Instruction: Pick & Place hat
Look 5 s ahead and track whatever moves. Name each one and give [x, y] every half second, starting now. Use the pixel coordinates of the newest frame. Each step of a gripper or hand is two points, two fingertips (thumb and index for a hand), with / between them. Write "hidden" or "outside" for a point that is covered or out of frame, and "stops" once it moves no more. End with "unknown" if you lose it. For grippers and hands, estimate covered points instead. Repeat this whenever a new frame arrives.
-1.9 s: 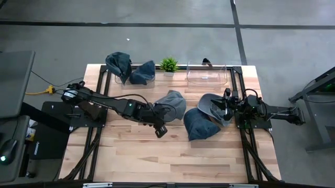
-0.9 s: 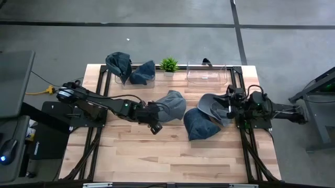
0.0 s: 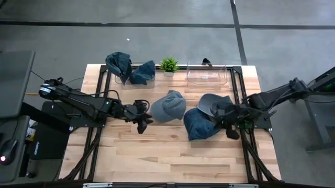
dark blue baseball cap: [200, 124] [200, 124] [200, 124] [201, 124] [201, 124] [201, 124] [202, 126] [202, 129] [202, 131] [199, 131] [193, 127]
robot's left gripper: [152, 118]/[153, 121] [152, 120]/[153, 124] [151, 124]/[152, 127] [151, 125]/[151, 129] [150, 126]/[150, 130] [149, 127]/[150, 130] [149, 127]/[150, 131] [149, 127]/[150, 130] [150, 127]/[151, 130] [156, 123]/[157, 126] [161, 112]/[162, 116]
robot's right gripper: [214, 131]/[214, 131] [214, 152]/[214, 152] [213, 162]/[211, 157] [205, 152]/[201, 145] [205, 142]/[204, 136] [205, 135]/[205, 130] [204, 130]/[204, 126] [208, 128]/[208, 128] [209, 127]/[208, 127] [197, 125]/[197, 125] [191, 118]/[191, 118]

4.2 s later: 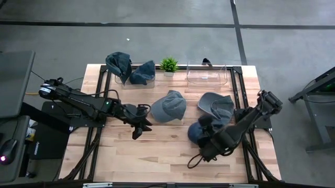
dark blue baseball cap: [203, 133] [196, 129] [190, 126] [183, 128] [176, 132] [173, 133] [175, 133] [178, 126] [181, 119] [178, 116] [176, 116]
robot's left gripper: [152, 127]/[152, 130] [158, 120]/[158, 123] [163, 105]/[163, 109] [164, 98]/[163, 103] [164, 99]/[163, 103] [165, 98]/[165, 98] [167, 96]/[166, 96] [172, 95]/[169, 100] [176, 95]/[172, 101] stops
robot's right gripper: [205, 129]/[205, 129] [194, 120]/[194, 120] [191, 118]/[191, 118] [183, 124]/[183, 124] [177, 123]/[177, 123] [172, 124]/[172, 124] [173, 124]/[173, 124] [175, 117]/[175, 117] [178, 116]/[178, 116] [176, 112]/[176, 112] [173, 112]/[173, 112]

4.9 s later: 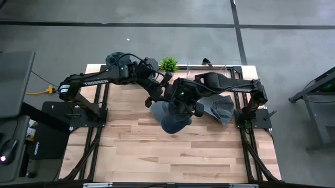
dark blue baseball cap: [176, 115] [177, 120] [178, 125] [178, 130] [179, 134] [180, 138] [180, 139] [180, 138] [179, 137] [179, 135] [179, 133]
robot's left gripper: [175, 96]/[171, 102] [173, 103]/[168, 108] [174, 109]/[168, 114] [174, 117]/[168, 121] [177, 115]/[171, 120] [176, 120]/[170, 125] [177, 124]/[172, 128] [179, 123]/[173, 128] [180, 121]/[175, 126] [179, 124]/[174, 127] [178, 124]/[177, 126]
robot's right gripper: [174, 111]/[174, 111] [174, 114]/[174, 114] [174, 124]/[174, 124] [175, 129]/[175, 129] [177, 132]/[177, 132] [176, 134]/[176, 134] [177, 136]/[177, 136] [178, 137]/[178, 137] [175, 130]/[175, 130] [174, 125]/[174, 125] [174, 123]/[174, 123]

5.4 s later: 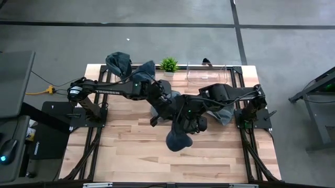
dark blue baseball cap: [179, 132] [179, 130] [179, 124] [179, 117] [173, 97] [159, 77] [147, 64] [140, 56] [139, 59] [139, 62] [138, 62]
hand on the left: outside outside outside outside outside outside [99, 179]/[95, 168] [87, 173]/[88, 159] [90, 167]/[89, 156] [92, 166]/[90, 158] [93, 166]/[91, 159]
robot's left gripper: [178, 123]/[178, 123] [178, 122]/[178, 122] [177, 122]/[177, 122] [178, 118]/[178, 118] [171, 89]/[171, 89] [155, 69]/[155, 69] [141, 57]/[141, 57] [131, 47]/[131, 47] [132, 51]/[132, 51] [131, 54]/[131, 54] [131, 54]/[131, 54]
robot's right gripper: [174, 123]/[174, 123] [175, 122]/[173, 120] [180, 116]/[177, 113] [195, 104]/[193, 98] [192, 100]/[192, 95] [179, 98]/[179, 93] [171, 93]/[171, 88] [171, 91]/[171, 86] [171, 92]/[171, 87] [166, 88]/[167, 83] [153, 65]/[154, 61]

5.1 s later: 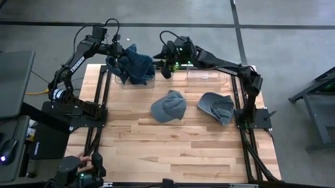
dark blue baseball cap: [138, 62] [139, 62] [139, 62] [139, 62] [137, 63] [135, 63] [134, 62] [132, 62] [132, 64] stops
hand on the right: outside [163, 185]/[166, 178] [163, 182]/[167, 174] [158, 183]/[161, 177] [154, 186]/[158, 184] outside outside outside outside outside outside
robot's left gripper: [131, 54]/[131, 54] [131, 55]/[131, 55] [131, 55]/[131, 55] [132, 55]/[132, 55] [132, 55]/[132, 55] [131, 47]/[131, 47] [130, 45]/[130, 45] [132, 52]/[132, 52] [129, 53]/[129, 53] [131, 54]/[131, 54] [131, 55]/[131, 55]
robot's right gripper: [152, 63]/[153, 58] [148, 65]/[150, 58] [149, 60]/[152, 53] [147, 65]/[148, 59] [143, 64]/[143, 64] [140, 61]/[140, 61] [136, 67]/[136, 67] [135, 70]/[135, 70] [135, 74]/[135, 74] [134, 76]/[134, 76] [133, 78]/[133, 78]

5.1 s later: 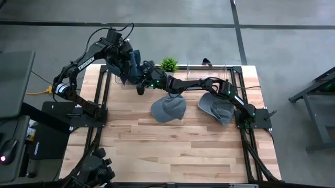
robot's left gripper: [131, 55]/[131, 56] [125, 46]/[131, 56] [123, 44]/[130, 55] [123, 42]/[131, 53] [124, 38]/[130, 47] [125, 53]/[125, 53] [132, 73]/[132, 73] [137, 93]/[137, 93] [144, 109]/[144, 109] [150, 114]/[150, 114] [149, 114]/[155, 114]
robot's right gripper: [132, 79]/[133, 79] [133, 79]/[133, 79] [132, 80]/[134, 77] [132, 81]/[135, 76] [140, 73]/[142, 67] [158, 84]/[159, 79] [186, 103]/[187, 98] [206, 111]/[207, 106] [209, 114]/[210, 109] [217, 106]/[218, 102] [217, 106]/[218, 102]

